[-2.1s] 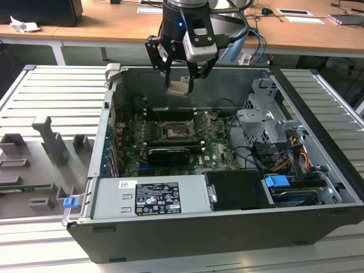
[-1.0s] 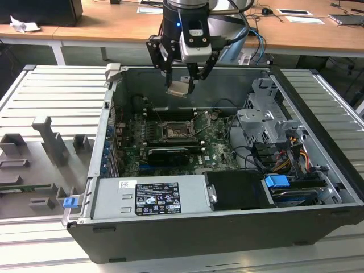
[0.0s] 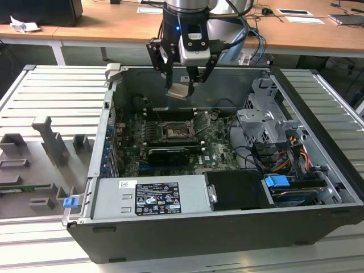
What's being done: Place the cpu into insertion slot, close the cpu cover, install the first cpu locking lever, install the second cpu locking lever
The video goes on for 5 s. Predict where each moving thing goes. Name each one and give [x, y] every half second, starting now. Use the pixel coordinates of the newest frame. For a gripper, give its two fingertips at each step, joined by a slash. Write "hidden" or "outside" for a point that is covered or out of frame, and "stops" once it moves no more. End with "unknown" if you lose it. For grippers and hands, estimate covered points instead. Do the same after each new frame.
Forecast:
silver square CPU: [178, 92] [178, 92] [178, 93] [178, 95] [178, 96] [178, 97] [178, 98] stops
gripper: [189, 96]/[170, 91] [189, 97]/[170, 92] [189, 99]/[171, 93] [189, 100]/[172, 94] [189, 101]/[172, 94] [189, 102]/[172, 95] [189, 104]/[172, 97] [189, 105]/[172, 98] stops

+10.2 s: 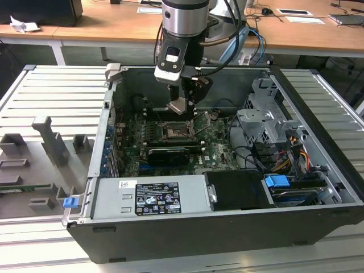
silver square CPU: [179, 106] [179, 106] [179, 107] [179, 107] [179, 108] [179, 110] [179, 111] [179, 112] stops
gripper: [188, 113]/[175, 103] [188, 113]/[176, 103] [188, 114]/[176, 104] [188, 116]/[178, 104] [187, 117]/[179, 105] [187, 118]/[179, 106] [187, 120]/[179, 108] [187, 121]/[179, 110] [187, 122]/[180, 110] stops

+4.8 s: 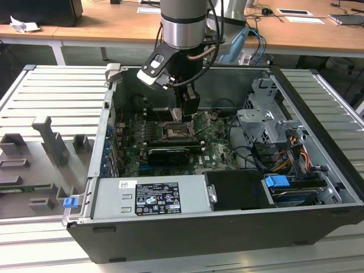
gripper: [186, 123]/[181, 111] [186, 125]/[181, 113] [185, 126]/[181, 114] [185, 127]/[182, 115] [185, 129]/[182, 116] [184, 130]/[182, 118] [184, 131]/[182, 118] [184, 130]/[182, 117] stops

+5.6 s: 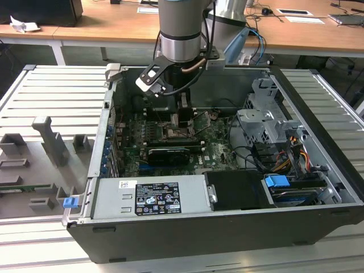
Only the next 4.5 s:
silver square CPU: [179, 121] [178, 122] [176, 124] [176, 126] [175, 127] stops
metal CPU socket cover: [200, 123] [200, 123] [200, 123] [200, 123] [200, 123] [200, 123] [200, 123] [200, 123] [200, 123] [181, 129]
gripper: [183, 129]/[181, 117] [182, 130]/[180, 118] [180, 132]/[178, 120] [178, 135]/[177, 123] [178, 136]/[176, 124] stops

